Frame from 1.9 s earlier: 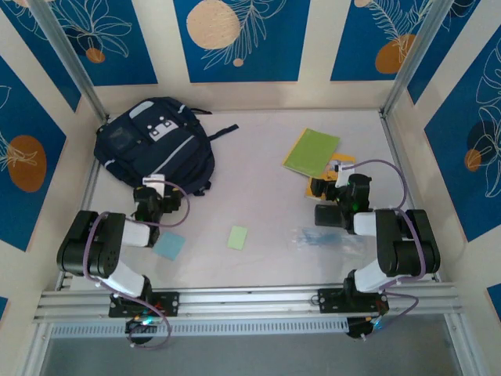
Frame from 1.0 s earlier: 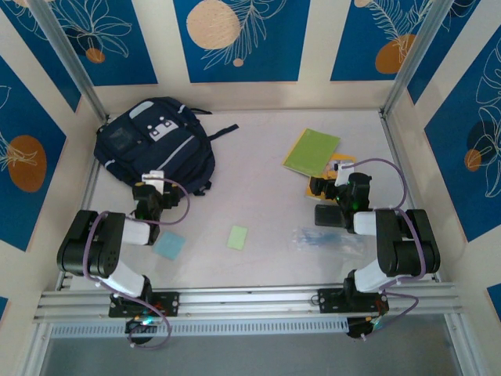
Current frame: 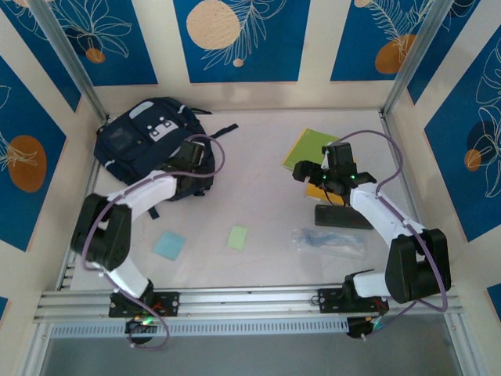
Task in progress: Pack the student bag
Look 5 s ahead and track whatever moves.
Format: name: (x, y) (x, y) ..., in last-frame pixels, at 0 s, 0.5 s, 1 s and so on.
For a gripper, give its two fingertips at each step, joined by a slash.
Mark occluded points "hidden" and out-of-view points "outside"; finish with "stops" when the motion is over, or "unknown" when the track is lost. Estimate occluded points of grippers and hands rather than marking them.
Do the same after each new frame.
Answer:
navy blue backpack: (156, 147) (163, 151) (186, 160) (213, 169) (213, 169) (211, 173) (209, 179) (206, 185) (205, 185) (226, 162) (232, 157)
light green sticky note pad: (237, 237) (237, 237) (237, 237) (237, 237) (237, 237) (236, 243) (234, 252) (231, 261) stops
robot's left gripper: (182, 169)/(206, 172) (198, 171)/(198, 171) (245, 182)/(245, 182) (255, 184)/(271, 187) (229, 164)/(246, 170) (233, 172)/(249, 178) (243, 184)/(243, 184) (234, 201)/(234, 201) (228, 197)/(232, 199) (222, 181)/(226, 183) (212, 172)/(225, 181)
robot's right gripper: (298, 171)/(322, 179) (301, 179)/(321, 185) (327, 169)/(345, 179) (331, 153)/(345, 162) (316, 154)/(331, 162) (316, 157)/(331, 165) (313, 156)/(326, 162) (268, 163)/(279, 167) (253, 162)/(253, 163) (270, 167)/(270, 167) (277, 161)/(284, 166)

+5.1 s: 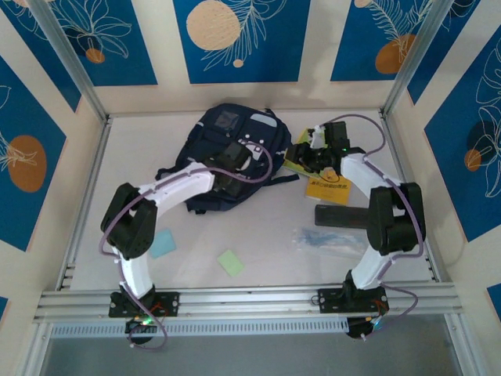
robot's left gripper: (222, 174)/(235, 184) (249, 179)/(257, 189) (248, 173)/(248, 173) (248, 168)/(248, 168) (250, 170)/(250, 170) (250, 169)/(250, 170) (251, 170)/(251, 170) (250, 169)/(250, 169) (248, 170)/(248, 170) (251, 175)/(252, 175) (261, 178)/(261, 178)
robot's right gripper: (284, 157)/(292, 162) (301, 170)/(309, 176) (287, 175)/(295, 178) (266, 168)/(271, 168) (262, 167)/(268, 167) (263, 164)/(269, 164) (258, 163)/(262, 162) (261, 161)/(262, 161) (261, 174)/(261, 174) (255, 190)/(255, 190) (260, 195)/(260, 195)

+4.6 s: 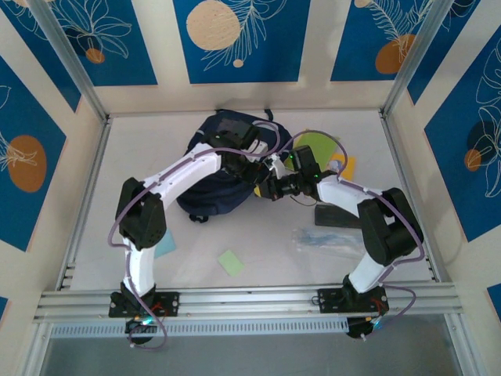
robot's left gripper: (253, 176)/(253, 176) (264, 176)/(264, 176) (267, 167)/(267, 167) (265, 160)/(265, 160) (260, 159)/(260, 159) (260, 162)/(260, 162) (259, 166)/(260, 166) (255, 171)/(256, 171) (223, 196)/(232, 197) (226, 205)/(233, 204) (224, 206)/(230, 206)
robot's right gripper: (256, 192)/(256, 191) (257, 199)/(258, 199) (246, 205)/(246, 205) (247, 207)/(254, 203) (272, 185)/(285, 188) (266, 160)/(275, 172) (261, 154)/(269, 167) (253, 159)/(253, 160) stops

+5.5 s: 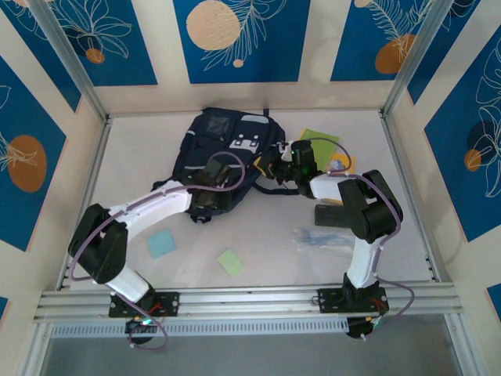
navy blue backpack: (225, 159) (224, 159) (224, 160) (224, 160) (226, 159) (235, 158) (244, 162) stops
robot's left gripper: (221, 202)/(222, 202) (225, 204)/(225, 204) (225, 204)/(226, 204) (224, 209)/(227, 210) (223, 208)/(223, 208) (206, 207)/(206, 207) (230, 194)/(230, 194) (234, 203)/(234, 203) (234, 206)/(234, 206) (211, 197)/(211, 197) (223, 194)/(226, 194)
robot's right gripper: (256, 163)/(256, 163) (251, 153)/(251, 153) (251, 154)/(252, 154) (253, 153)/(254, 154) (255, 153)/(256, 153) (262, 145)/(267, 150) (270, 160)/(286, 175) (259, 191)/(274, 211) (256, 198)/(267, 218) (266, 201)/(267, 202) (265, 196)/(269, 199)

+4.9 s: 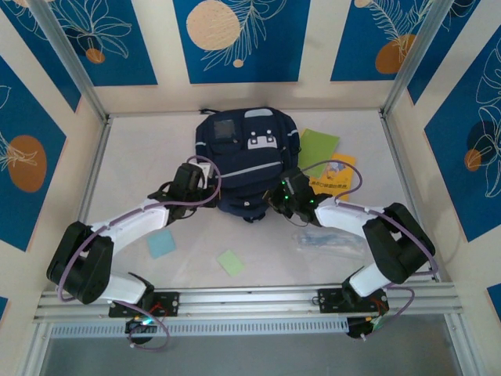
navy blue backpack: (247, 161) (246, 161) (246, 161) (243, 157) (241, 155) (241, 156) (241, 156) (242, 151) stops
robot's left gripper: (218, 193)/(218, 193) (231, 199)/(237, 200) (238, 205)/(245, 206) (237, 202)/(249, 205) (227, 188)/(240, 190) (231, 196)/(241, 198) (232, 194)/(245, 196) (233, 188)/(246, 189) (235, 181)/(235, 181) (234, 182)/(235, 182) (236, 189)/(236, 189)
robot's right gripper: (266, 198)/(268, 199) (264, 187)/(278, 194) (264, 187)/(277, 195) (264, 175)/(265, 175) (264, 172)/(264, 172) (262, 170)/(262, 170) (262, 166)/(262, 166) (260, 162)/(260, 163) (263, 163)/(264, 163) (265, 163)/(265, 164) (264, 166)/(268, 169)

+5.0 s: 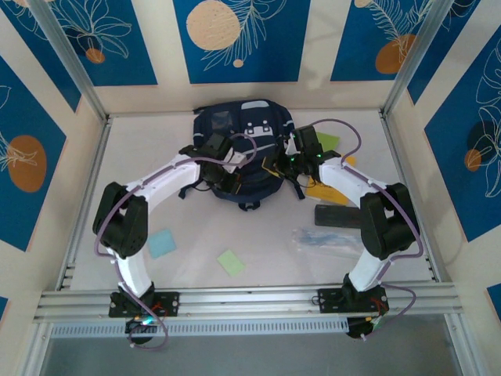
navy blue backpack: (243, 151) (244, 152) (242, 151) (235, 154) (229, 155) (224, 156) stops
robot's left gripper: (236, 189)/(236, 189) (241, 193)/(241, 193) (246, 195)/(246, 195) (210, 191)/(211, 191) (181, 177)/(181, 177) (163, 166)/(185, 164) (220, 167)/(240, 166) (229, 172)/(250, 171) (220, 171)/(242, 173) (214, 167)/(236, 170) (214, 165)/(241, 172)
robot's right gripper: (263, 166)/(268, 169) (261, 188)/(276, 207) (248, 184)/(255, 196) (253, 187)/(255, 189) (250, 190)/(253, 192) (244, 187)/(258, 192) (310, 149)/(327, 158) (337, 129)/(350, 138) (327, 134)/(337, 143) (327, 133)/(328, 134) (329, 114)/(329, 114)

